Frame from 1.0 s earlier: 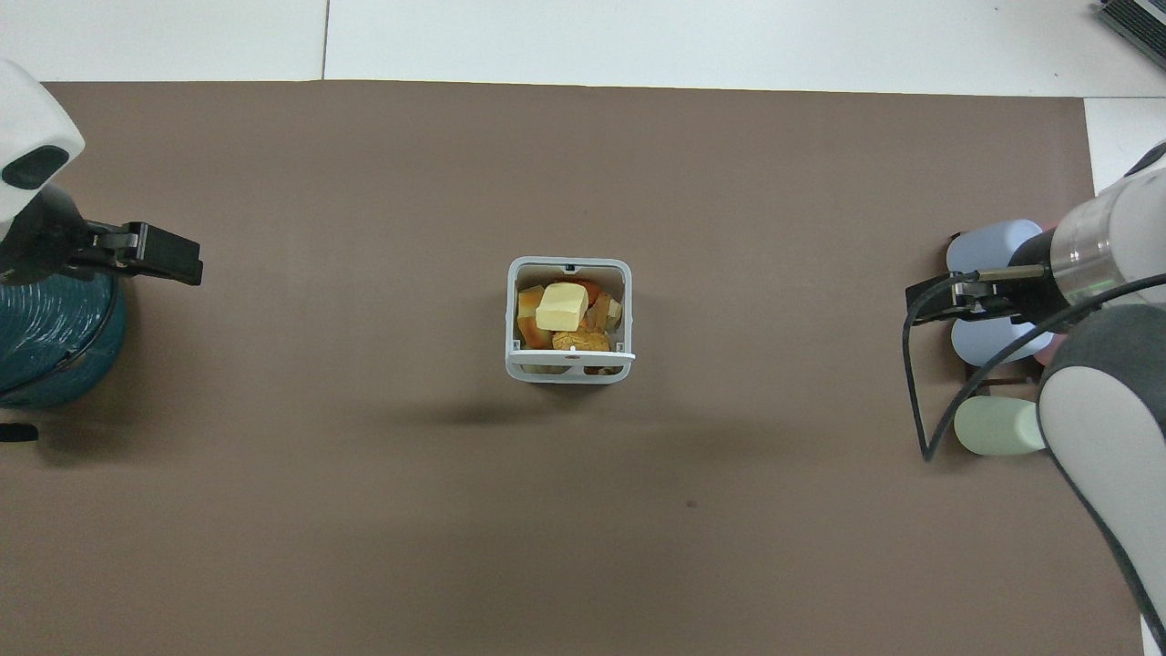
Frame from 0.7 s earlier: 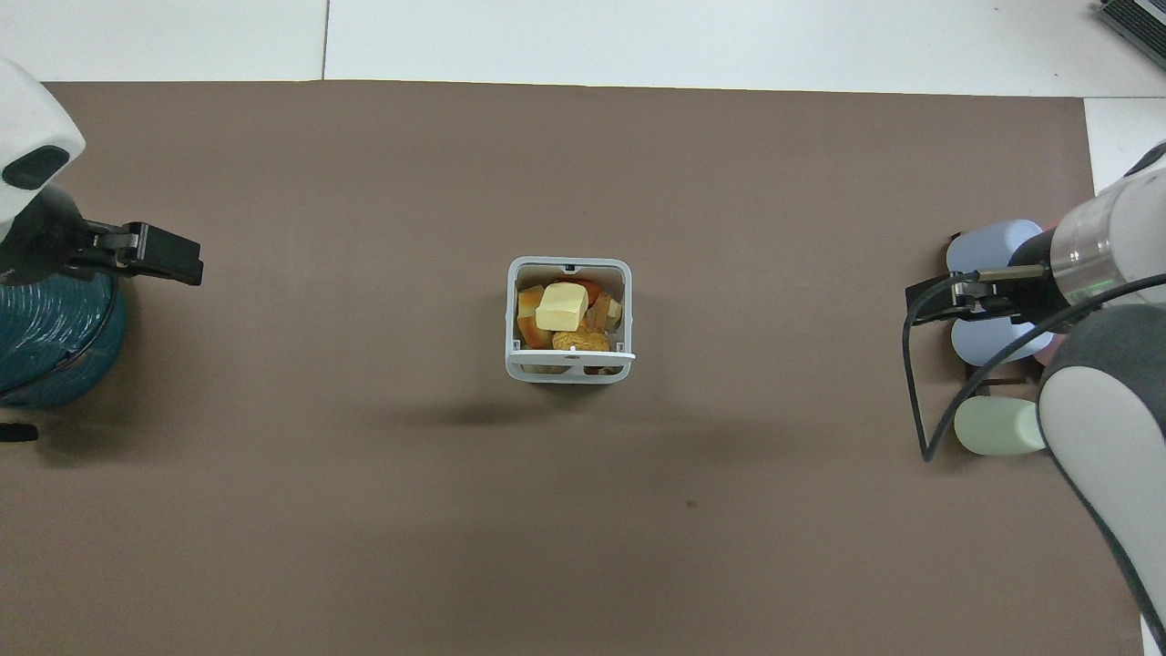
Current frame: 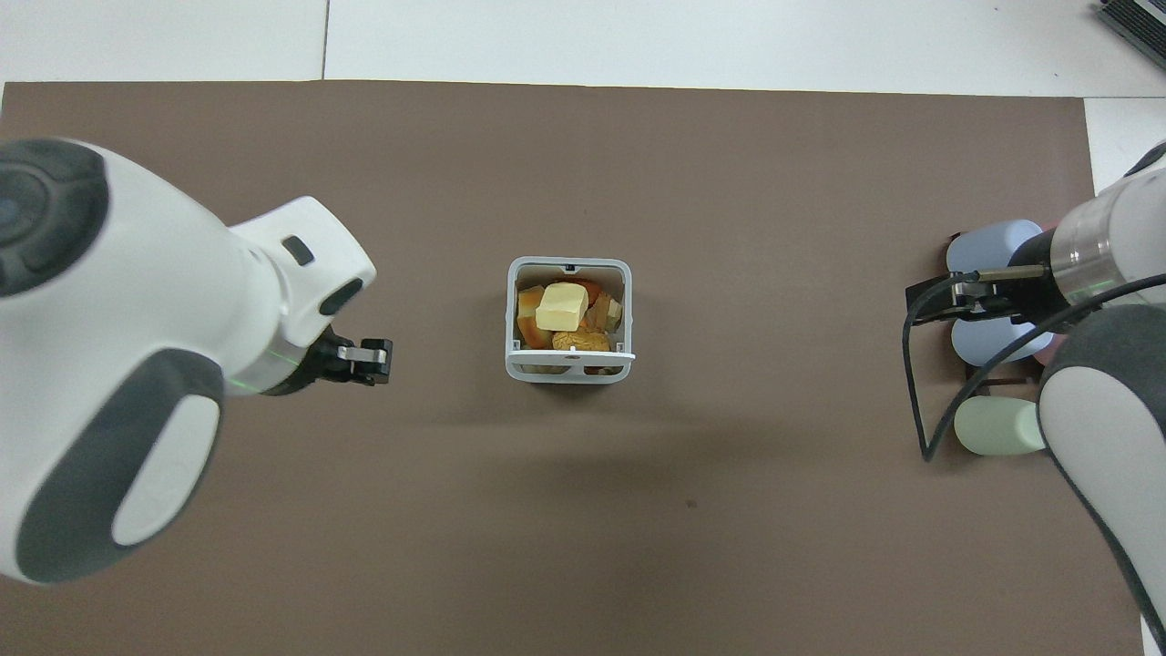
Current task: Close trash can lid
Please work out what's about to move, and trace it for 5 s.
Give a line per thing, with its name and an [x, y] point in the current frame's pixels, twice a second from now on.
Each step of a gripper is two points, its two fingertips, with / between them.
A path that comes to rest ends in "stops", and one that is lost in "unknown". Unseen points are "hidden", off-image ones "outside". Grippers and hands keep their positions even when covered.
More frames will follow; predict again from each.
white trash can lid: [570, 359] [570, 359] [570, 358] [570, 335] [569, 322] stops
robot's left gripper: [366, 364]/[302, 360] [478, 461]/[471, 461] [560, 399]/[558, 399] [557, 308]/[556, 308] [581, 284]/[581, 284] [583, 280]/[582, 280] [580, 279]/[579, 280] [459, 241]/[458, 241] [278, 238]/[277, 238] [147, 252]/[139, 250] [126, 261]/[59, 244]

